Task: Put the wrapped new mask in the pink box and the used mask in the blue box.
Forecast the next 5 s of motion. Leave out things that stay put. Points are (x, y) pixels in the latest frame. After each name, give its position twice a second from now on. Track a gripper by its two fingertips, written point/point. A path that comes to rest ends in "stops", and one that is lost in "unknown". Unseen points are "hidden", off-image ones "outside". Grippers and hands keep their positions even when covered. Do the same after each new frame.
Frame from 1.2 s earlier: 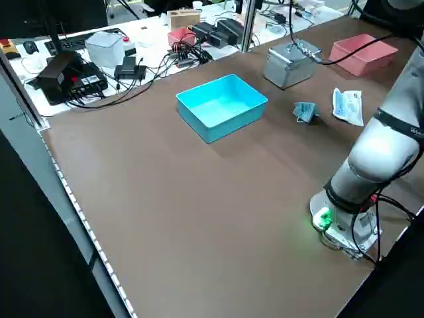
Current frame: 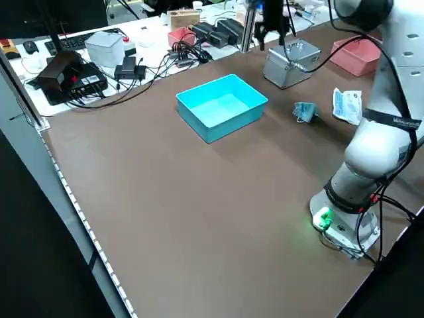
crumpled blue face mask: (305, 112) (305, 112) (305, 112) (305, 113) (299, 102) (288, 81) (267, 72) (246, 80) (237, 93) (228, 106) (226, 109)
mask in plastic wrapper: (348, 106) (348, 106) (348, 106) (348, 106) (348, 106) (348, 106) (348, 106) (348, 103) (347, 97) (347, 90) (352, 61)
left gripper: (262, 50)/(282, 46) (284, 86)/(299, 81) (292, 97)/(302, 93) (300, 107)/(304, 105) (298, 100)/(300, 98) (288, 78)/(290, 77) (266, 70)/(269, 68) (244, 76)/(249, 74) (233, 86)/(242, 84) (223, 96)/(235, 93) (214, 71)/(231, 68)
right gripper: outside outside outside (354, 77)/(353, 70) (354, 82)/(353, 75) (353, 92)/(352, 85) (352, 98)/(351, 93) (351, 96)/(351, 94) (351, 89)/(351, 86) (351, 81)/(351, 78) (356, 52)/(356, 49)

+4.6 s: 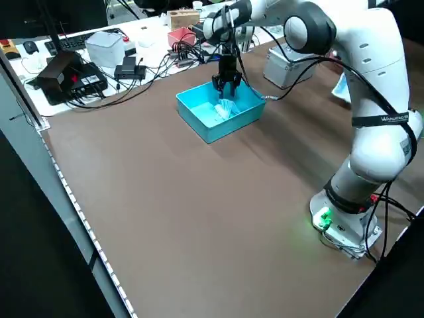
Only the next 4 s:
mask in plastic wrapper: (347, 89) (353, 55) (360, 46) (365, 45) (366, 53) (366, 58) stops
left gripper: (221, 98)/(233, 95) (213, 64)/(231, 62) (220, 40)/(239, 37) (229, 22)/(249, 19) (234, 20)/(254, 17) (238, 18)/(257, 15) stops
right gripper: (351, 79)/(351, 77) (357, 45)/(357, 42) (364, 33)/(364, 30) (370, 29)/(369, 26) outside outside outside outside outside

